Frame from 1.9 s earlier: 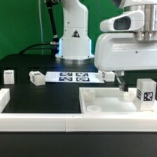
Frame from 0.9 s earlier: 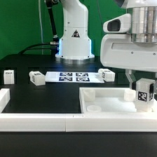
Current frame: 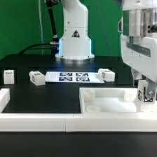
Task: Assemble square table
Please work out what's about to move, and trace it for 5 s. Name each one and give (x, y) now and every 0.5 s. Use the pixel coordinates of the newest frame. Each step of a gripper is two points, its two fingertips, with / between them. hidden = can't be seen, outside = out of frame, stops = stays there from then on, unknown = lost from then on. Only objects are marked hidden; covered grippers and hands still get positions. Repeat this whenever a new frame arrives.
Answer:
white table leg: (146, 97) (147, 97) (147, 97) (144, 96) (143, 96) (146, 95) stops
gripper: (140, 88)/(149, 95) (133, 88)/outside (128, 90)/outside (134, 90)/(153, 91) (138, 89)/(152, 91) (139, 88)/(149, 92) (144, 88)/(147, 93) (142, 86)/(150, 95) (135, 86)/outside (134, 90)/outside (138, 91)/(156, 95)

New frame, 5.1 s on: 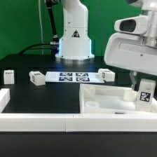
white table leg: (145, 96) (141, 95) (143, 96) stops
gripper: (139, 92)/(154, 95) (136, 91)/(149, 95) (132, 90)/(152, 96) (128, 89)/outside (129, 86)/outside (135, 63)/outside (130, 68)/outside (121, 70)/(145, 70) (119, 70)/(143, 70) (112, 65)/(132, 66) (109, 66)/(129, 66)

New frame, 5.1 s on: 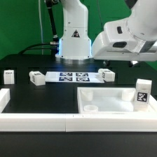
white table leg: (107, 75) (107, 75) (107, 75) (107, 75) (107, 75) (108, 75) (108, 73) (108, 66) (107, 58) (104, 52) (99, 47)
gripper: (109, 66)/(128, 66) (108, 66)/(128, 66) (112, 71)/(130, 72) (110, 72)/(128, 72) (101, 74)/(119, 74) (104, 75)/(114, 75) (105, 75)/(113, 75) (105, 72)/(113, 72) (103, 55)/(112, 55) (100, 55)/(109, 55) (93, 44)/(105, 44)

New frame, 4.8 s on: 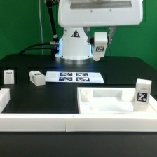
white table leg: (100, 46) (97, 48) (96, 54) (91, 60) (86, 66) (87, 76) (93, 85) (95, 88) (95, 88) (95, 91) (93, 94)
gripper: (94, 45)/(105, 45) (91, 45)/(103, 45) (85, 52)/(98, 52) (87, 53)/(101, 53) (78, 62)/(92, 63) (80, 72)/(94, 73) (88, 84)/(102, 85) (90, 84)/(104, 85) (89, 83)/(103, 83) (87, 86)/(101, 87) (86, 89)/(100, 90)

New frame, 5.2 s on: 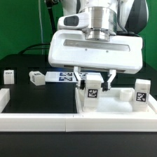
white table leg: (142, 96) (142, 96) (142, 96) (142, 96) (142, 96) (143, 96) (144, 96) stops
gripper: (86, 89)/(100, 90) (78, 89)/(108, 91) (78, 89)/(108, 91) (70, 84)/(101, 85) (80, 88)/(110, 87) (86, 89)/(106, 88) (89, 88)/(103, 89) (90, 89)/(100, 92) (92, 89)/(98, 93) (83, 87)/(106, 91) (75, 88)/(106, 89)

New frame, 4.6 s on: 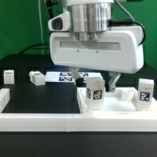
gripper: (81, 87)/(107, 91) (74, 88)/(104, 88) (80, 92)/(110, 90) (88, 91)/(102, 91) (89, 90)/(100, 92) (91, 90)/(96, 94) (89, 89)/(106, 93) (82, 90)/(111, 91) (82, 90)/(107, 89) (88, 90)/(101, 90) (90, 89)/(98, 92)

